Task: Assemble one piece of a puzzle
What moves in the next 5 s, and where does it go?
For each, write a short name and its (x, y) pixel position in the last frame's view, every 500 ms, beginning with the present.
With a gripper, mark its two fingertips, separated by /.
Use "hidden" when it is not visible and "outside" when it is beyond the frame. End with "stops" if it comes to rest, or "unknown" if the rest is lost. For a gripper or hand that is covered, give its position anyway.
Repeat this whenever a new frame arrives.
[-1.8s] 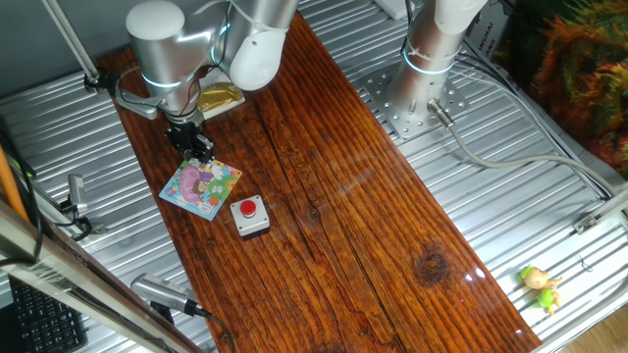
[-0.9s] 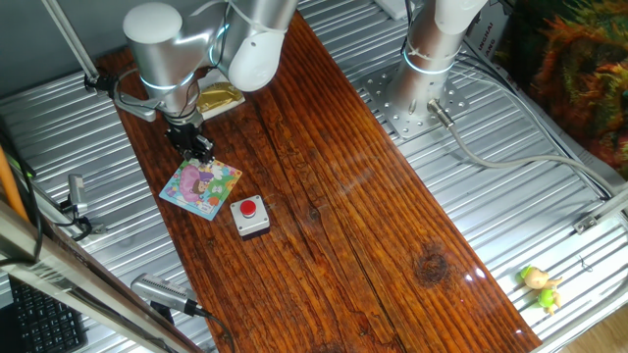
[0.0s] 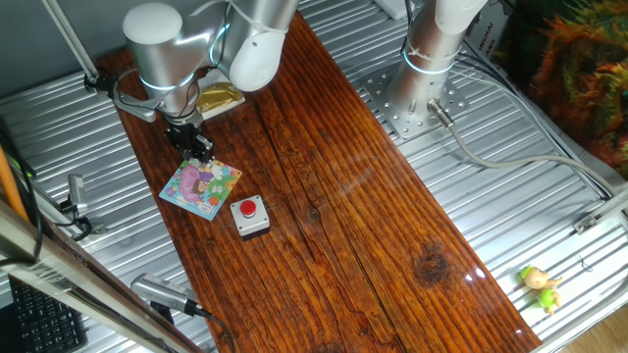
gripper: (204, 166)/(191, 160) (204, 166)/(191, 159) (198, 163)/(196, 162) (197, 163)/(197, 163) (197, 162)/(197, 162) (197, 163)/(197, 163) (197, 164)/(197, 164) (197, 164)/(197, 164) (197, 163)/(197, 163) (196, 161)/(196, 161) (188, 162)/(188, 162)

